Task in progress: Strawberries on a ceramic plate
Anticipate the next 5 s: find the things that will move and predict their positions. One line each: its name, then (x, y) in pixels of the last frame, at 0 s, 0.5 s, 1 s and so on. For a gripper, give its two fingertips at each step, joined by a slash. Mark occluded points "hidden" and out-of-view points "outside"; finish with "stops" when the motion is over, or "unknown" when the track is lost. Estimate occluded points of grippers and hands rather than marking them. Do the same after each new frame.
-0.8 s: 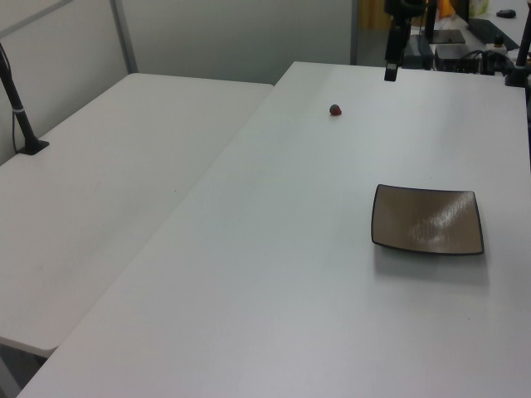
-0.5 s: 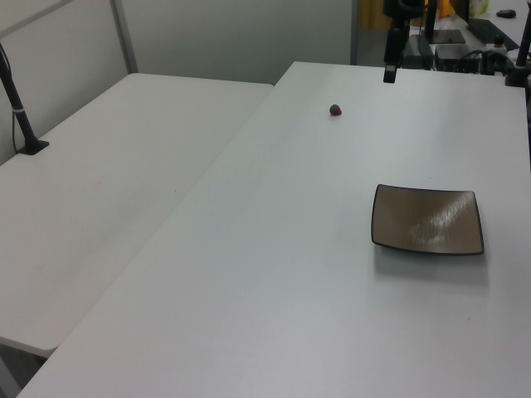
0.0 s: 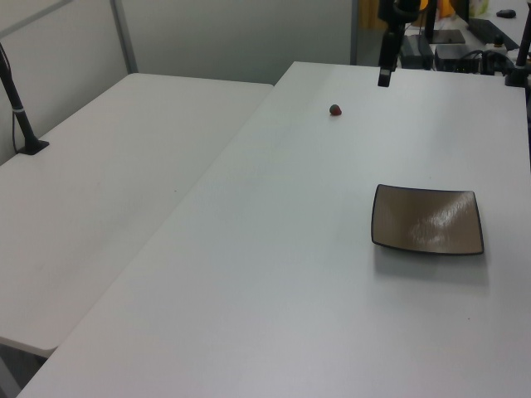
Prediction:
red strawberry: (335, 110) (335, 110) (335, 110) (335, 110) (335, 110) (335, 110) (335, 110) (335, 110) (335, 108) (334, 102) (338, 99)
gripper: (390, 72)/(384, 87) (375, 64)/(368, 78) (372, 54)/(360, 66) (360, 60)/(343, 72) (355, 72)/(337, 85) (354, 84)/(336, 97) (347, 98)/(330, 111) (340, 102)/(328, 111) (336, 105)/(330, 109) (335, 98)/(329, 102) (337, 96)/(331, 100)

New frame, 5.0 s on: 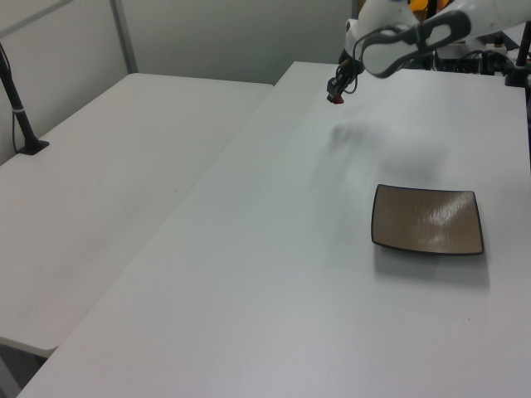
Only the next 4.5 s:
red strawberry: (337, 99) (370, 103) (410, 112) (433, 148) (435, 191) (428, 211) (432, 222) stops
gripper: (337, 96)/(331, 100) (369, 103)/(366, 108) (406, 116)/(406, 121) (426, 152)/(429, 157) (432, 194)/(435, 200) (422, 215)/(423, 223) (409, 190)/(411, 210) (407, 120)/(400, 137) (409, 74)/(400, 88) (393, 72)/(386, 86)

